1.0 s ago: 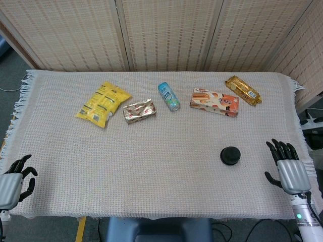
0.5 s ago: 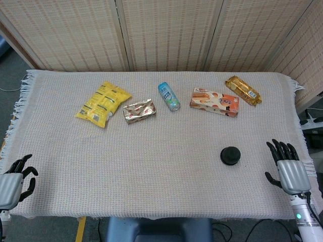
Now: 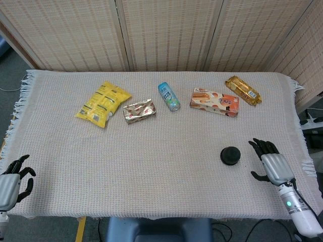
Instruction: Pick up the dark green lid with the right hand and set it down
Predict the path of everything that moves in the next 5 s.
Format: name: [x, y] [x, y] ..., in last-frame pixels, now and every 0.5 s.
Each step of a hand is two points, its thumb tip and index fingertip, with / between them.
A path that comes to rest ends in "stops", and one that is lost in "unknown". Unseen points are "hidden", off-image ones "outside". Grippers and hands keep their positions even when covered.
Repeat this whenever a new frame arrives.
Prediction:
dark green lid: [230, 156] [230, 156] [230, 156] [230, 155] [230, 154] [233, 148] [231, 142] [257, 141] [237, 137] [241, 140] [244, 148]
round black base with dice: [229, 155] [229, 155] [229, 155] [229, 155] [229, 154] [232, 148] [229, 141] [256, 141] [234, 137] [238, 140] [243, 148]
right robot hand: [251, 171]/[249, 141] [239, 163]/[237, 135] [233, 165]/[229, 138] [231, 167]/[227, 141] [230, 162]/[227, 144] [232, 157]/[230, 137] [229, 154]/[226, 132] [256, 152]/[255, 130] [233, 148]/[232, 126] [238, 151]/[237, 129] [244, 158]/[241, 138]

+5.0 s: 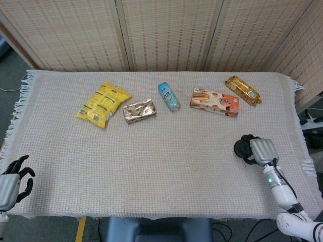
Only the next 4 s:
dark green lid: [244, 148] [237, 149] [235, 153] [238, 155] [239, 155] [239, 153] [245, 154] [260, 161] [266, 166]
round black base with dice: [243, 148] [236, 149] [234, 152] [237, 154] [238, 155] [237, 154] stops
right robot hand: [244, 158]/[241, 138] [236, 158]/[233, 139] [236, 161]/[232, 141] [241, 163]/[236, 140] [244, 163]/[238, 141] [243, 161]/[239, 142] [249, 162]/[246, 143] [263, 170]/[260, 151] [268, 174]/[266, 149]

